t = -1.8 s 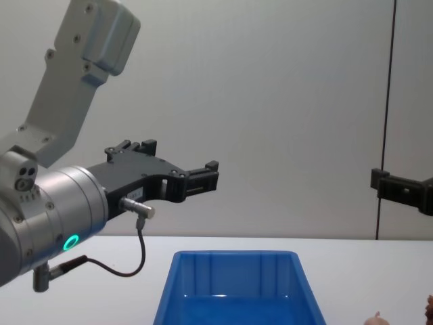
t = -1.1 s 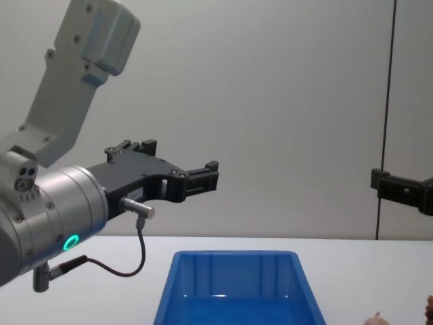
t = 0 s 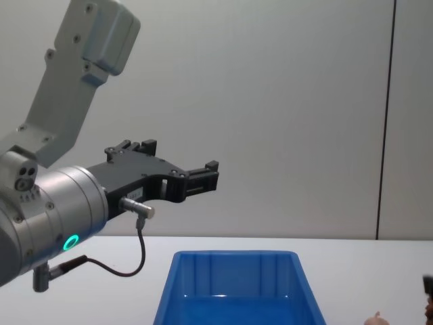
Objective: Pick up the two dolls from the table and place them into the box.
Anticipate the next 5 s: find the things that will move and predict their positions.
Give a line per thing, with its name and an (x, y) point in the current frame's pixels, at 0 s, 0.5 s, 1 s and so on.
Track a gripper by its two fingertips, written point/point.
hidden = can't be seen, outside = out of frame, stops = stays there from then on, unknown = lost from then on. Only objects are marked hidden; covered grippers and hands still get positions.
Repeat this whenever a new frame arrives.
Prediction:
brown toy lion: (430, 312) (430, 312) (430, 312) (426, 306) (404, 275) (382, 245) (345, 233) (250, 300) (227, 314) (223, 314) (223, 314)
right gripper: (427, 285)/(432, 267) outside outside outside outside outside (346, 250)/(367, 238) (269, 270)/(300, 251) (274, 279)/(316, 259) (301, 286)/(353, 266) (334, 306)/(384, 295)

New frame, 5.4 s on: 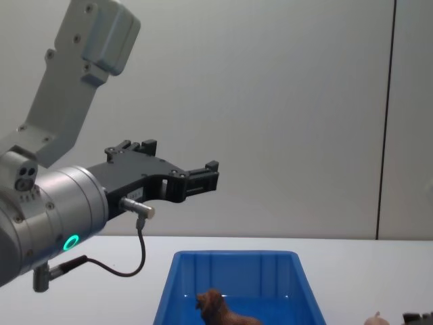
brown toy lion: (223, 314) (223, 314) (223, 314) (223, 314) (223, 314) (219, 314) (211, 313) stops
pink toy pig: (377, 322) (375, 321) (372, 320) (370, 295) (329, 258) (287, 252) (282, 318) stops
left gripper: (213, 173)/(151, 150) (213, 173)/(151, 150) (213, 173)/(151, 150) (213, 173)/(151, 150) (213, 173)/(151, 150) (213, 173)/(151, 150) (213, 173)/(151, 150) (213, 174)/(150, 151) (203, 181)/(141, 157) (162, 217)/(97, 193) (117, 279)/(51, 257)
right gripper: (362, 324)/(408, 322) outside outside (359, 311)/(387, 301) (319, 280)/(345, 269) (270, 253)/(300, 240) (265, 263)/(312, 246) (308, 262)/(362, 244) (354, 266)/(408, 251) (368, 267)/(422, 253) (372, 267)/(426, 253)

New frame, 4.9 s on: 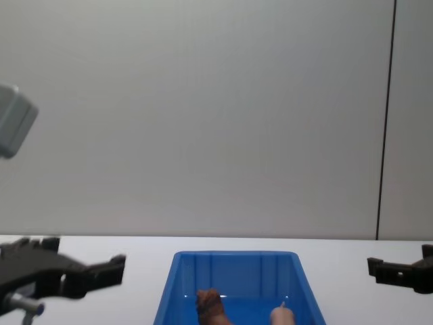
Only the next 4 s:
blue mushroom-shaped toy: hidden hidden hidden hidden hidden (105, 286) (144, 288) (209, 292) (261, 295)
left gripper: (120, 267)/(53, 246) (104, 323)/(43, 300) outside outside outside (118, 294)/(97, 282) (152, 273)/(124, 255) (209, 237)/(170, 211) (255, 209)/(206, 176)

